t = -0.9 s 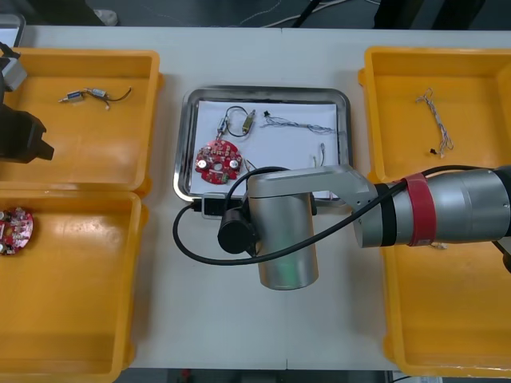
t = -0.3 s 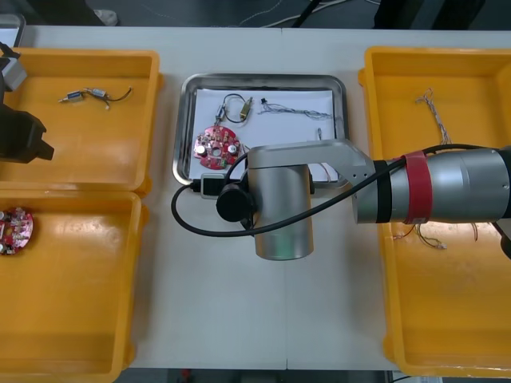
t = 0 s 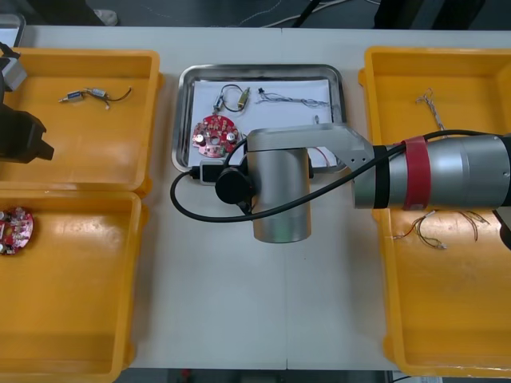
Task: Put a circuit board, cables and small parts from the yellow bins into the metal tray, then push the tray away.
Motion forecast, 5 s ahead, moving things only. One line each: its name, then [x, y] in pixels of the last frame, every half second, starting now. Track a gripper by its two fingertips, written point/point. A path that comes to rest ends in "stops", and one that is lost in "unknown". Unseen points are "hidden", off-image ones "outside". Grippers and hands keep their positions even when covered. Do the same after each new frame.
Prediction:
metal tray with white liner: [259, 118] [260, 101] [263, 87] [264, 82] stops
robot's right gripper: [258, 174]/[258, 168] [257, 154]/[257, 149] [259, 140]/[259, 134] [261, 133]/[261, 128] [265, 144]/[266, 120] [264, 157]/[267, 131] [270, 166]/[280, 140] [318, 170]/[338, 148] [385, 176]/[415, 167] [463, 181]/[497, 183] [506, 182]/outside

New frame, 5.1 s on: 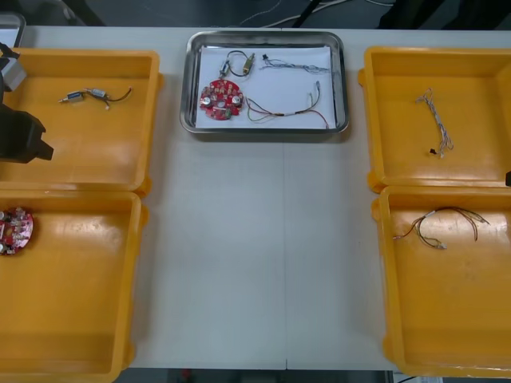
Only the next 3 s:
robot's right gripper: [508, 183]/outside outside [502, 192]/outside [487, 193]/outside stops

